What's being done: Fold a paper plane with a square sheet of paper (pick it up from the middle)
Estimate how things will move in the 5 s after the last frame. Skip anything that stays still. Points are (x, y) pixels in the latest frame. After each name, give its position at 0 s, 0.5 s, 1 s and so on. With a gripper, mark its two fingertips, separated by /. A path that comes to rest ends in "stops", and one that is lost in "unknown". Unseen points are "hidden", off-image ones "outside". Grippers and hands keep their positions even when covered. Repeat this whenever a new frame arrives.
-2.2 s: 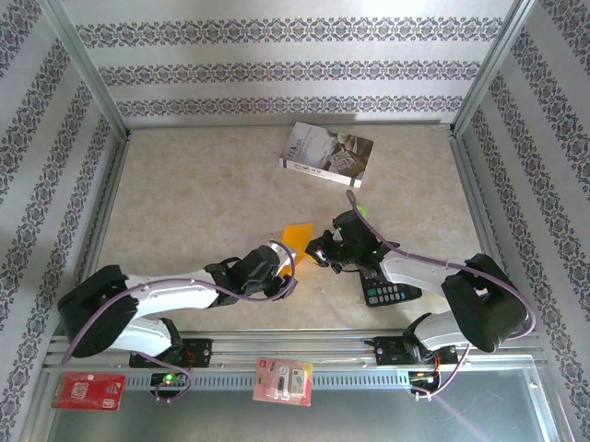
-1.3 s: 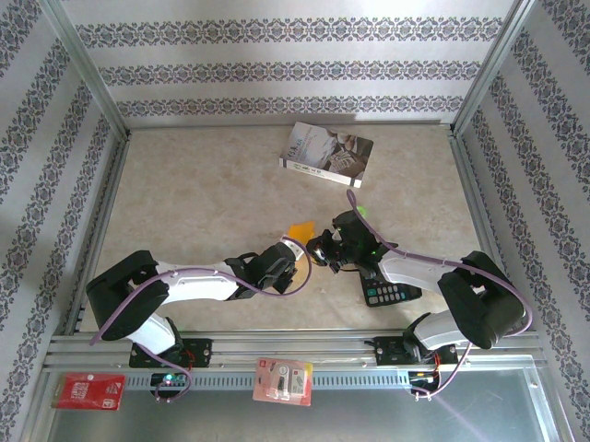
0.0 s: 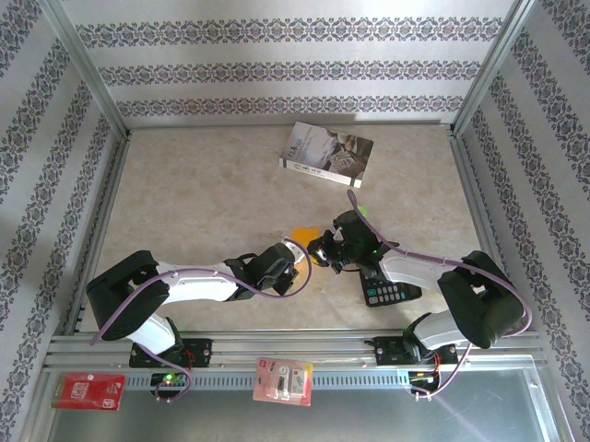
orange folded paper: (300, 253) (299, 253) (302, 256) (310, 261) stops
robot's left gripper: (289, 267)/(293, 271) (289, 267)/(292, 270) (294, 271)/(294, 271) (303, 274)/(303, 274) stops
robot's right gripper: (305, 253)/(305, 253) (305, 252)/(305, 253) (310, 248)/(312, 251) (321, 240)/(326, 244) (327, 252)/(333, 254) (326, 254)/(332, 256) (321, 256)/(327, 257) (320, 252)/(327, 253) stops

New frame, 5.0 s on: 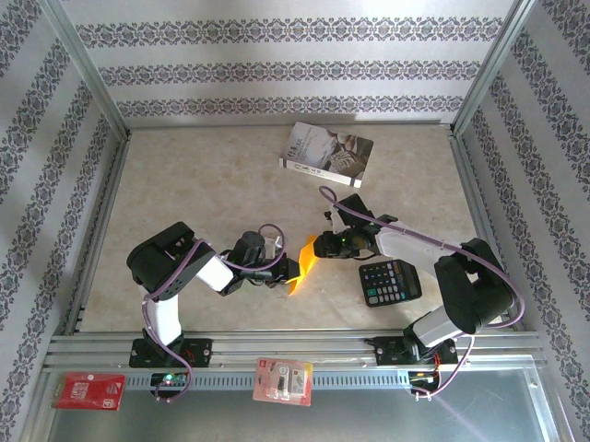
robot's left gripper: (304, 273)/(304, 273) (302, 272)/(302, 272) (301, 272)/(301, 272) (301, 272)/(301, 272) (301, 272)/(301, 272) (301, 272)/(301, 272) (301, 273)/(301, 273) (294, 274)/(297, 272) (290, 280)/(300, 279) (290, 281)/(299, 281) (285, 279)/(296, 281)
robot's right gripper: (317, 252)/(326, 252) (308, 256)/(315, 255) (304, 256)/(311, 256) (302, 252)/(308, 251) (304, 254)/(310, 253) (307, 256)/(312, 256) stops

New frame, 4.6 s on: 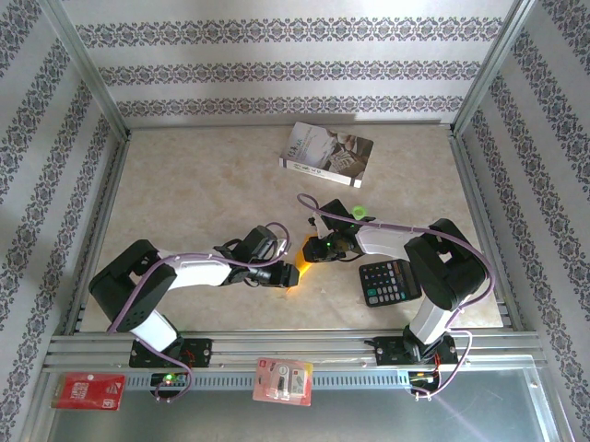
robot's right gripper: (307, 257)/(313, 256) (308, 255)/(314, 255) (308, 255)/(314, 255) (308, 255)/(314, 255) (308, 254)/(314, 254) (301, 251)/(307, 251) (298, 255)/(304, 256) (293, 256)/(298, 257) (296, 256)/(301, 257) (302, 255)/(307, 257) (303, 256)/(308, 257)

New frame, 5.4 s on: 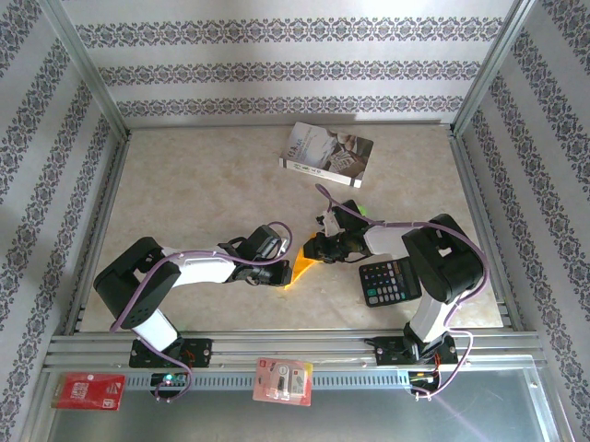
robot's left gripper: (290, 280)/(291, 280) (289, 280)/(292, 280) (293, 274)/(298, 275) (287, 264)/(294, 265) (305, 274)/(305, 274) (302, 278)/(302, 278) (300, 281)/(300, 281) (297, 283)/(297, 283) (291, 289)/(291, 289) (287, 289)/(287, 289) (298, 279)/(298, 279)

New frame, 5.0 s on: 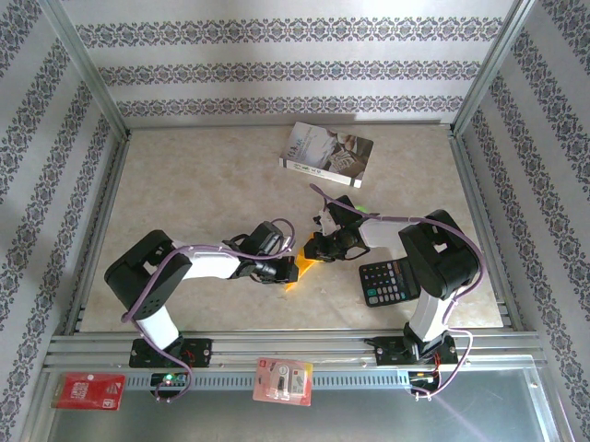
robot's left gripper: (298, 279)/(298, 279) (297, 279)/(297, 279) (297, 279)/(297, 279) (297, 279)/(297, 279) (297, 279)/(297, 279) (297, 279)/(297, 279) (297, 279)/(297, 279) (296, 278)/(296, 278) (296, 278)/(296, 278) (295, 276)/(300, 275) (255, 235)/(265, 230)
robot's right gripper: (306, 257)/(310, 258) (305, 255)/(309, 256) (304, 259)/(305, 259) (300, 268)/(301, 269) (300, 270)/(301, 271) (303, 266)/(305, 267) (314, 255)/(315, 255) (322, 247)/(323, 247) (330, 236)/(331, 237) (345, 219)/(347, 222) (302, 245)/(325, 247)

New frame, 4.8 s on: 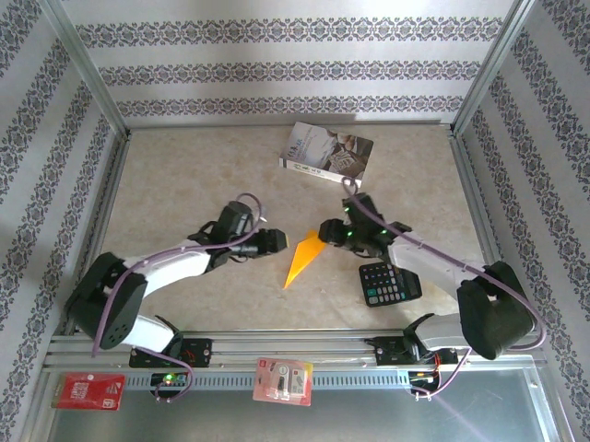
orange folded paper: (306, 254) (302, 256) (309, 257) (309, 255) (298, 249) (290, 245) (296, 251) stops
robot's left gripper: (278, 246)/(288, 244) (252, 240)/(263, 235) (252, 243)/(263, 238) (252, 243)/(263, 239) (244, 246)/(255, 239) (246, 246)/(256, 239) (281, 250)/(292, 245) (281, 252)/(291, 248) (284, 251)/(286, 250) (278, 244)/(278, 244) (279, 250)/(279, 250)
robot's right gripper: (323, 233)/(336, 237) (290, 246)/(316, 245) (305, 249)/(326, 247) (322, 252)/(328, 252) (304, 239)/(304, 239) (302, 244)/(302, 245) (304, 250)/(304, 250) (303, 249)/(303, 249) (305, 251)/(305, 251) (311, 246)/(311, 246) (314, 248)/(314, 248)

